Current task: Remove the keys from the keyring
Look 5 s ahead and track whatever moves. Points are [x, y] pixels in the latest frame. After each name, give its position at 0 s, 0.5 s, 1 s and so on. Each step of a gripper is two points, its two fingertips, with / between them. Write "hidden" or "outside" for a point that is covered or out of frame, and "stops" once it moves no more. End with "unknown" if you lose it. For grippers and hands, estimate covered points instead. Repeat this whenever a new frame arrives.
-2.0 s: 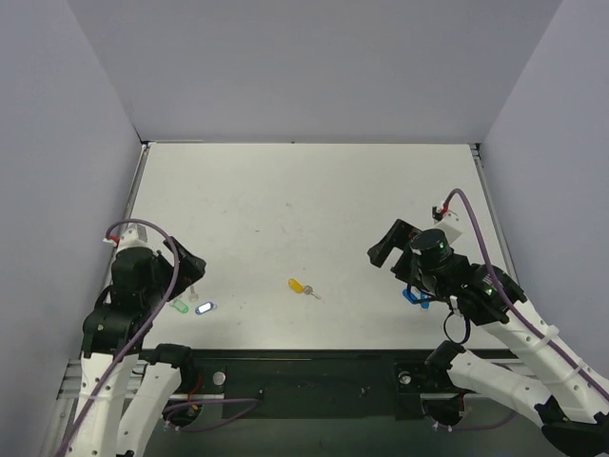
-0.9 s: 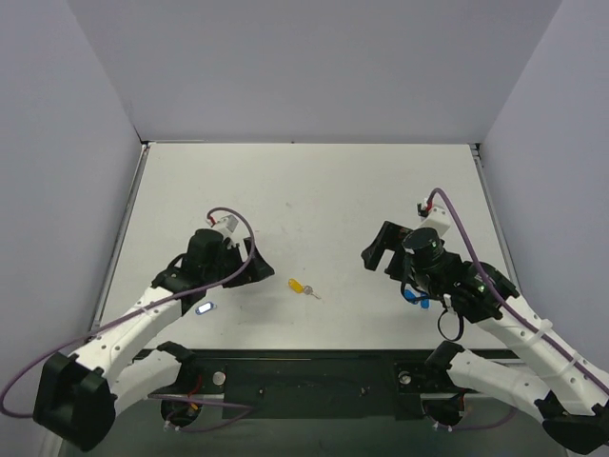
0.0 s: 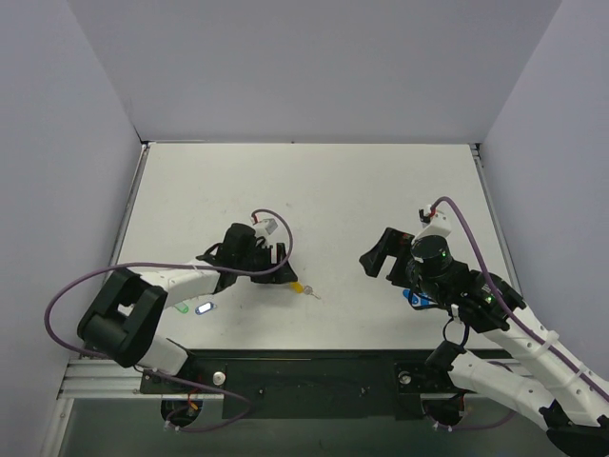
key on ring with yellow tag: [304, 288] [304, 288] [304, 288] [304, 288] [304, 288] [309, 285] [310, 266] [308, 253] [311, 253] [306, 248] [303, 245]
robot's left gripper: [278, 276]/[296, 278] [288, 277]/[304, 279] [295, 282]/[309, 284] [298, 285]/[307, 287] [301, 289]/[302, 289] [309, 283]/[309, 283] [309, 259]/[309, 259] [304, 250]/[304, 250] [307, 248]/[307, 248] [303, 242]/[303, 242] [300, 236]/[300, 236]
robot's right gripper: [362, 259]/[395, 267] [362, 259]/[395, 266] [362, 259]/[395, 266] [362, 259]/[395, 266] [362, 259]/[395, 266] [362, 259]/[394, 266] [352, 243]/[374, 254] [341, 225]/[344, 240] [324, 229]/[324, 243] [314, 235]/[309, 247] [313, 235]/[303, 243]

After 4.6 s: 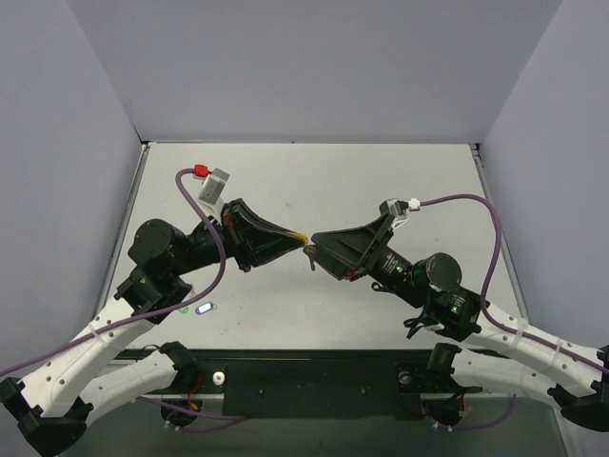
key on ring with yellow tag: [304, 247] [302, 244] [300, 242] [300, 241] [300, 243] [296, 243] [293, 240] stops
robot's left gripper: [301, 239]/[301, 239] [300, 236]/[300, 236] [299, 233]/[299, 233] [298, 233]/[298, 233] [294, 235]/[294, 235] [292, 236]/[292, 236] [292, 236]/[292, 236] [290, 235]/[290, 235] [288, 232]/[288, 232] stops
robot's right gripper: [313, 235]/[305, 246] [314, 234]/[303, 243] [306, 234]/[292, 243] [307, 234]/[293, 243] [314, 238]/[301, 245] [318, 238]/[305, 245] [312, 238]/[300, 245] [304, 235]/[292, 242] [303, 230]/[287, 237] [296, 230]/[286, 235] [299, 231]/[291, 234]

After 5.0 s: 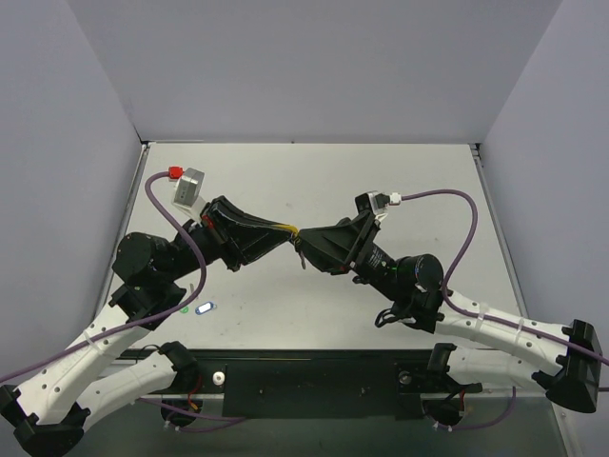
key on ring with yellow tag: [293, 239] [294, 240] [294, 239] [295, 239] [296, 241] [299, 263] [317, 296] [306, 307] [298, 301] [294, 296] [291, 294]
robot's left gripper: [290, 230]/[290, 230] [290, 229]/[290, 229] [290, 228]/[290, 228] [290, 228]/[290, 228] [290, 228]/[290, 228] [282, 237]/[285, 247] [259, 262]/[263, 276] [267, 279]/[268, 287] [266, 279]/[265, 286] [269, 277]/[268, 283] [275, 277]/[273, 282]
robot's right gripper: [299, 231]/[291, 234] [300, 235]/[293, 238] [298, 236]/[293, 238] [297, 236]/[294, 238] [299, 237]/[297, 238] [298, 254]/[298, 255] [308, 293]/[309, 291] [300, 305]/[301, 302] [290, 300]/[291, 297] [286, 295]/[287, 292] [283, 292]/[284, 289]

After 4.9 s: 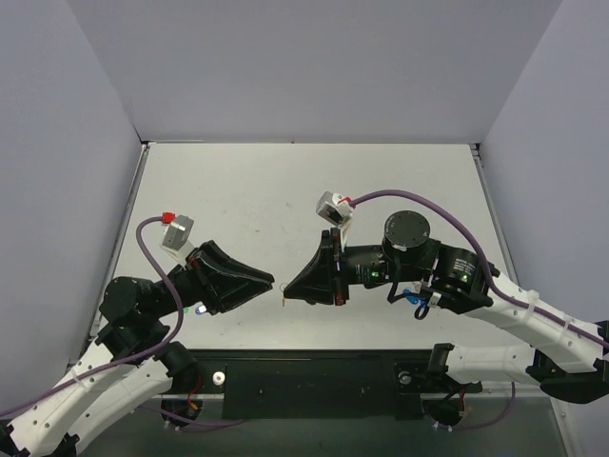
key on ring with yellow tag: [292, 294] [288, 293] [285, 295] [282, 297] [287, 304] [291, 316] [294, 317] [293, 307] [287, 293] [292, 288] [295, 285]
robot's left gripper: [273, 276]/[271, 282] [276, 278]/[274, 283] [278, 281]/[276, 284] [278, 283]/[278, 283] [279, 287]/[279, 287] [284, 305]/[284, 305] [287, 307]/[287, 310] [261, 272]/[262, 290] [243, 244]/[240, 257] [277, 251]/[275, 260] [291, 266]/[290, 274]
robot's right gripper: [285, 293]/[285, 290] [280, 291]/[280, 288] [279, 291]/[279, 288] [279, 293]/[279, 290] [279, 297]/[280, 294] [284, 314]/[285, 311] [288, 319]/[288, 316] [285, 307]/[286, 304] [277, 286]/[278, 283] [285, 285]/[286, 282] [287, 277]/[288, 275]

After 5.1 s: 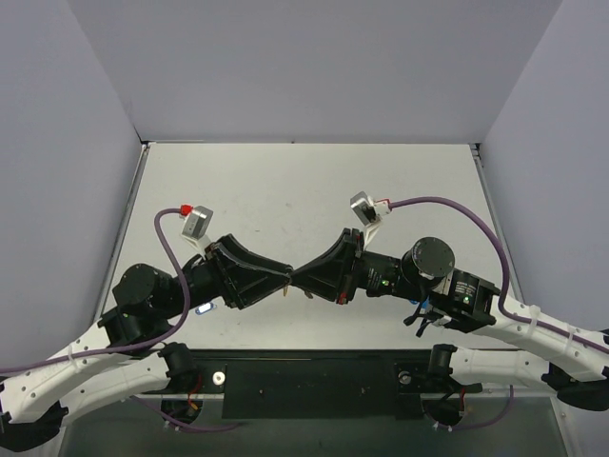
key on ring with yellow tag: [295, 285] [298, 285] [298, 292] [302, 293] [305, 293] [305, 293] [305, 292] [302, 292] [307, 300] [309, 325] [306, 334]
robot's left gripper: [292, 267]/[292, 275] [295, 267]/[295, 275] [285, 261]/[284, 267] [297, 266]/[298, 271] [295, 268]/[295, 273] [295, 270]/[295, 274] [297, 273]/[296, 277] [298, 276]/[298, 278] [304, 285]/[304, 285] [305, 314]/[305, 314] [304, 331]/[304, 331]
robot's right gripper: [287, 277]/[288, 275] [292, 279]/[293, 276] [289, 288]/[290, 285] [296, 289]/[297, 286] [300, 289]/[300, 286] [300, 288]/[300, 285] [300, 286]/[300, 284] [297, 287]/[298, 284] [298, 295]/[299, 292] [300, 322]/[300, 319] [301, 339]/[301, 336]

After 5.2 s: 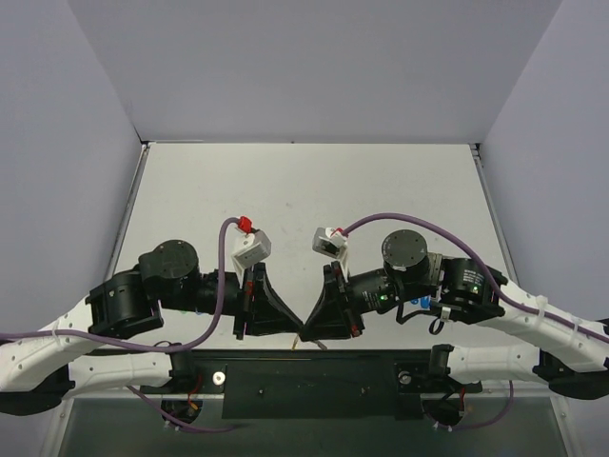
key on ring with yellow tag: [304, 338] [302, 324] [302, 311] [301, 303] [300, 301] [294, 292] [286, 284] stops
robot's left gripper: [302, 327]/[302, 327] [304, 311]/[304, 311] [299, 296]/[299, 296] [301, 292]/[301, 292] [298, 284]/[301, 291] [252, 263]/[250, 280] [274, 261]/[274, 273] [277, 262]/[276, 270] [277, 262]/[276, 268] [281, 265]/[281, 265] [286, 270]/[286, 270]
robot's right gripper: [300, 335]/[300, 331] [288, 317]/[290, 305] [300, 304]/[302, 291] [301, 297]/[302, 291] [301, 296]/[301, 293] [290, 285]/[290, 283] [282, 277]/[282, 275] [283, 274]/[283, 273] [282, 275]/[282, 273] [281, 276]/[281, 274] [284, 282]/[285, 280]

